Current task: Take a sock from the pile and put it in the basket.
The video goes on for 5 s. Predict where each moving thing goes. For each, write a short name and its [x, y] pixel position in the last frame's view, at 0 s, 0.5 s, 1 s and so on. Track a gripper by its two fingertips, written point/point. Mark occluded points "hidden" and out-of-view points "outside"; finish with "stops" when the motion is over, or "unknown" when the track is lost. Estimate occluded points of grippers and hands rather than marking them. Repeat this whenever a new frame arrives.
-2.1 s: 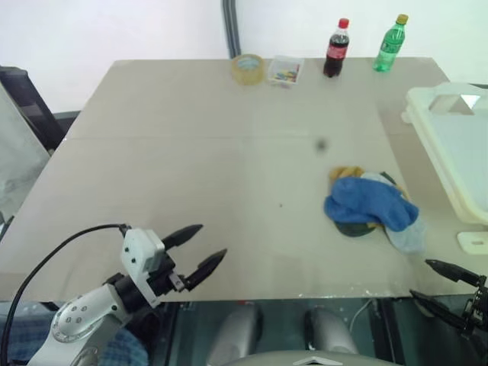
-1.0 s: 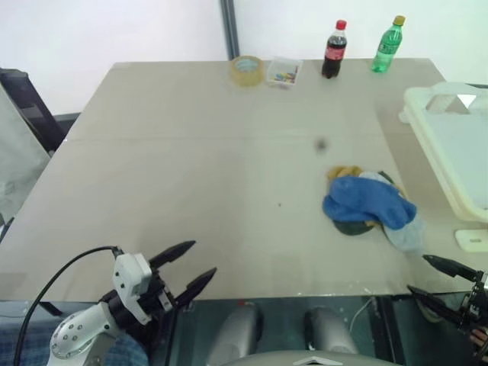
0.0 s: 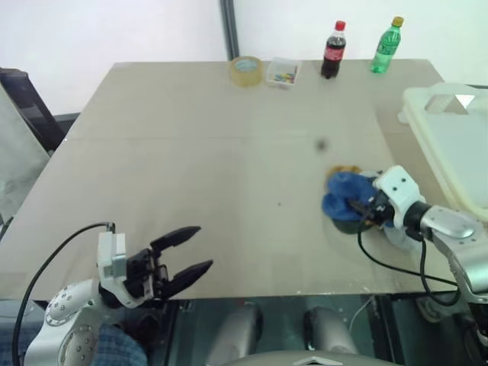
blue sock: [369, 197] [364, 195] [309, 206] [271, 214] [266, 213] [265, 213] [265, 213] [261, 213] [259, 213] stops
blue sock: [365, 202] [365, 202] [363, 201] [364, 201] [363, 201] [355, 197] [344, 192] [289, 174] [265, 172] stops
left gripper: [201, 227]/[213, 261] [200, 226]/[212, 259] [201, 226]/[213, 259] [199, 227]/[211, 261] [198, 226]/[210, 260] [199, 224]/[211, 258] [201, 223]/[213, 257] [204, 211]/[217, 241] [199, 184]/[215, 206] [243, 162]/[260, 181] [238, 163]/[254, 184]
right gripper: [359, 181]/[346, 201] [345, 192]/[342, 196] [292, 201]/[289, 205] [258, 210]/[251, 231] [308, 194]/[295, 226] [333, 185]/[323, 206] [321, 184]/[319, 188] [274, 163]/[268, 173] [280, 151]/[264, 173] [319, 168]/[306, 189] [322, 171]/[307, 192]

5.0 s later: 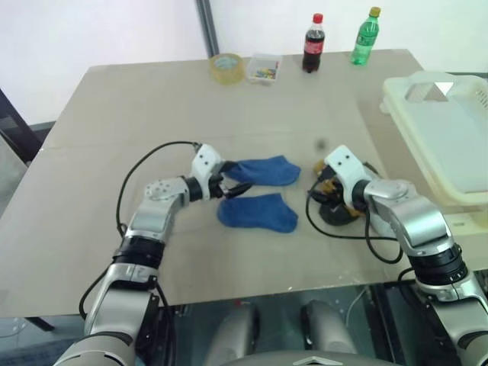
blue sock: [262, 172] [262, 172] [262, 172] [263, 172] [264, 172] [264, 171] [264, 171] [266, 170] [270, 174] [267, 208] [266, 209]
left gripper: [238, 163]/[254, 184] [239, 167]/[253, 186] [235, 164]/[250, 184] [229, 159]/[241, 183] [230, 163]/[242, 186] [233, 168]/[241, 183] [237, 173]/[240, 179] [239, 173]/[242, 176] [243, 176]/[246, 180] [235, 209]/[238, 212] [236, 205]/[239, 209]
right gripper: [322, 171]/[307, 192] [323, 172]/[308, 193] [322, 171]/[308, 193] [321, 171]/[307, 192] [317, 170]/[304, 189] [306, 171]/[298, 184] [296, 172]/[293, 179] [294, 171]/[293, 175] [300, 171]/[298, 175] [300, 210]/[299, 213] [298, 215]/[296, 219]

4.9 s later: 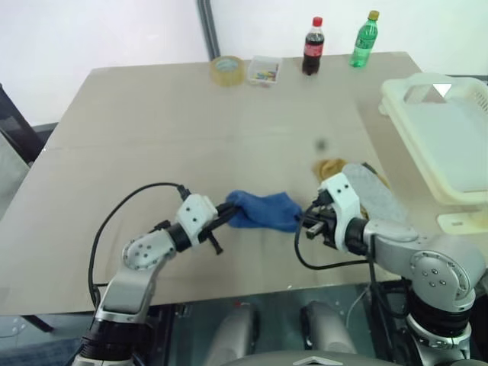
left gripper: [236, 204]/[239, 208] [236, 208]/[239, 212] [236, 209]/[239, 213] [237, 211]/[240, 216] [230, 209]/[237, 215] [221, 202]/[233, 209] [239, 204]/[235, 220] [233, 172]/[237, 192] [227, 196]/[227, 213] [241, 219]/[235, 233] [247, 195]/[239, 215]
right gripper: [297, 215]/[296, 219] [300, 213]/[299, 217] [303, 174]/[289, 191] [268, 190]/[259, 210] [271, 203]/[264, 223] stops

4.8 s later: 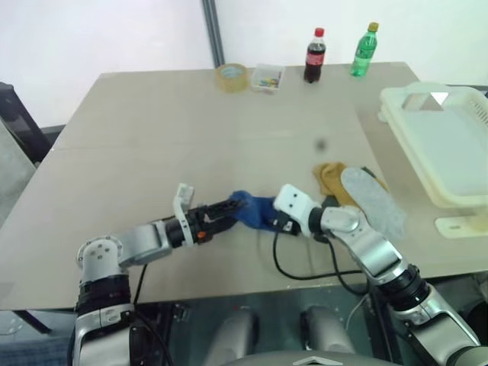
blue sock: [266, 213] [266, 212] [272, 211] [279, 212] [285, 215] [293, 216] [296, 217] [295, 218] [299, 213] [307, 203] [360, 177]
blue sock: [266, 209] [266, 208] [272, 208] [280, 210] [286, 212] [294, 214] [297, 214] [296, 216] [300, 211] [307, 201] [360, 175]
left gripper: [246, 201]/[239, 219] [248, 186]/[240, 208] [261, 168]/[253, 195] [275, 179]/[269, 203] [282, 180]/[276, 203] [291, 182]/[285, 204] [296, 183]/[291, 205] [296, 183]/[292, 204] [289, 187]/[291, 207] [277, 194]/[291, 213] [299, 181]/[313, 214]
right gripper: [269, 203]/[264, 222] [269, 203]/[264, 222] [269, 203]/[264, 222] [270, 203]/[265, 222] [286, 205]/[281, 225] [291, 202]/[285, 214] [299, 205]/[294, 211] [303, 220]/[300, 224] [306, 220]/[304, 224] [312, 207]/[310, 210] [366, 183]/[364, 187]

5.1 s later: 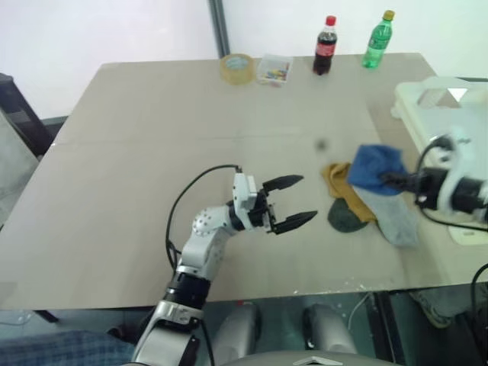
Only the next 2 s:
blue sock: [377, 171] [467, 153] [473, 156] [478, 160] [482, 162]
blue sock: [377, 169] [467, 151] [473, 154] [478, 158] [482, 160]
left gripper: [304, 177]/[318, 212] [317, 162]/[335, 197] [296, 177]/[314, 209] [274, 192]/[292, 220] [251, 213]/[270, 237]
right gripper: [383, 177]/[381, 181] [473, 158]/[471, 162] [445, 184]/[435, 195] [417, 211]/[399, 227] [406, 239]/[387, 262]

